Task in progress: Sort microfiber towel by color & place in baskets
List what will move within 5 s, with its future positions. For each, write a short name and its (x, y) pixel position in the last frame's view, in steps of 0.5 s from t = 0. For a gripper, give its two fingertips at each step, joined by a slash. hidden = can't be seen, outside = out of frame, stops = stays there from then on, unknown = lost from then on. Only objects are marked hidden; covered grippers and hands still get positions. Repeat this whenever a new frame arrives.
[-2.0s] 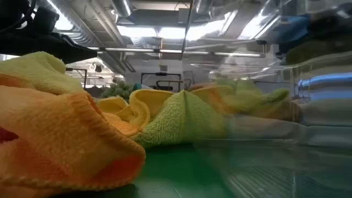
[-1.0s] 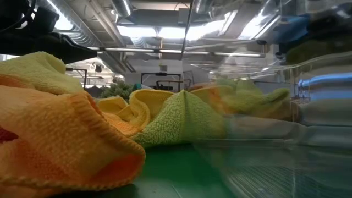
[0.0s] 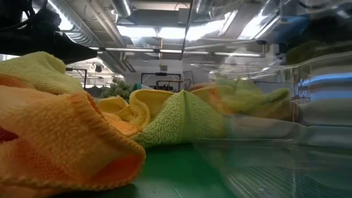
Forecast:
light green towel: (254, 100) (254, 100) (254, 100) (254, 100) (254, 100) (256, 100) (259, 100) (257, 91) (256, 81) (254, 74) (258, 77)
robot's right gripper: (290, 28)/(280, 43) outside/(263, 10) (240, 42)/(234, 49) (235, 69)/(228, 73) (235, 87)/(227, 90) (248, 93)/(237, 97) (263, 101)/(256, 103) (254, 66)/(253, 66) (246, 21)/(246, 21) (250, 33)/(250, 33) (262, 42)/(262, 42)

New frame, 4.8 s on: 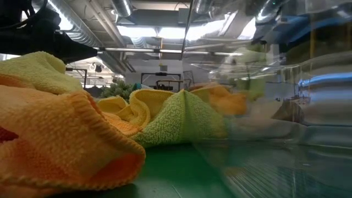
light green towel: (252, 74) (267, 81) (266, 82) (272, 90) (269, 92) (262, 98) (255, 104) (249, 109) stops
robot's right gripper: (257, 40)/(257, 40) (265, 43)/(265, 43) (266, 45)/(266, 45) (270, 68)/(270, 68) (272, 73)/(272, 73) (276, 72)/(278, 74) (258, 43)/(259, 51) (265, 23)/(259, 34) (305, 21)/(289, 34) (343, 92)/(324, 96) outside/(351, 115)

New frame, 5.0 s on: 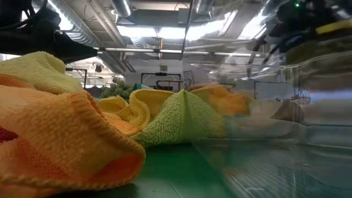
gray towel: (297, 128) (297, 127) (298, 125) (306, 113) (254, 80) (213, 57) (199, 56) (192, 56) (171, 59) (182, 69) (185, 78)
robot's right gripper: outside/(351, 115) outside/(336, 122) outside (324, 71)/(323, 71) outside outside outside (184, 23)/(184, 23) (170, 16)/(170, 16) (188, 41)/(188, 41) (192, 44)/(193, 44)

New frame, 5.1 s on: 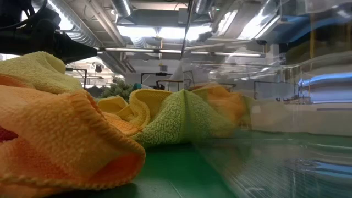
orange towel: (219, 100) (219, 100) (219, 100) (219, 100) (219, 100) (221, 101) (228, 79) (235, 58) (256, 74) (277, 56) (311, 56)
robot's left gripper: (97, 50)/(97, 48) (93, 22)/(90, 17) (92, 28)/(86, 21) (91, 26)/(83, 17) (91, 24)/(83, 14) (91, 24)/(83, 15) (91, 24)/(83, 15) (93, 24)/(86, 15) (96, 22)/(90, 14) (99, 23)/(94, 15) (100, 24)/(95, 15)
robot's right gripper: (193, 44)/(193, 44) (200, 44)/(198, 41) (222, 31)/(215, 42) (247, 82)/(235, 83) (243, 99)/(231, 98) (237, 102)/(232, 102) (232, 62)/(232, 62) outside outside outside outside

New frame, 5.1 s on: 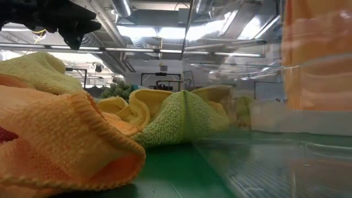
orange towel: (319, 58) (299, 56) (297, 66) (292, 88) (292, 101) (295, 105) (298, 107) stops
robot's right gripper: outside outside outside (289, 43)/(289, 43) (304, 74)/(304, 74) (300, 89)/(300, 89) (301, 98)/(301, 98) (303, 100)/(302, 98) (307, 88)/(305, 85) (292, 73)/(292, 79) (281, 73)/(280, 75)

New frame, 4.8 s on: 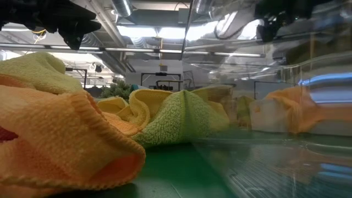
robot's left gripper: (100, 24)/(94, 16) (100, 24)/(94, 15) (100, 23)/(94, 15) (100, 23)/(94, 15) (100, 23)/(94, 15) (100, 23)/(94, 15) (100, 23)/(94, 15) (100, 23)/(94, 15) (100, 23)/(94, 15) (89, 20)/(84, 10) (28, 60)/(24, 49)
robot's right gripper: (282, 72)/(281, 76) (282, 76)/(278, 77) (285, 96)/(280, 95) (294, 97)/(292, 93) (291, 96)/(290, 93) (300, 92)/(300, 92) (296, 92)/(295, 92) (291, 102)/(291, 102) (294, 103)/(292, 100) (287, 79)/(286, 78) (280, 62)/(279, 66)

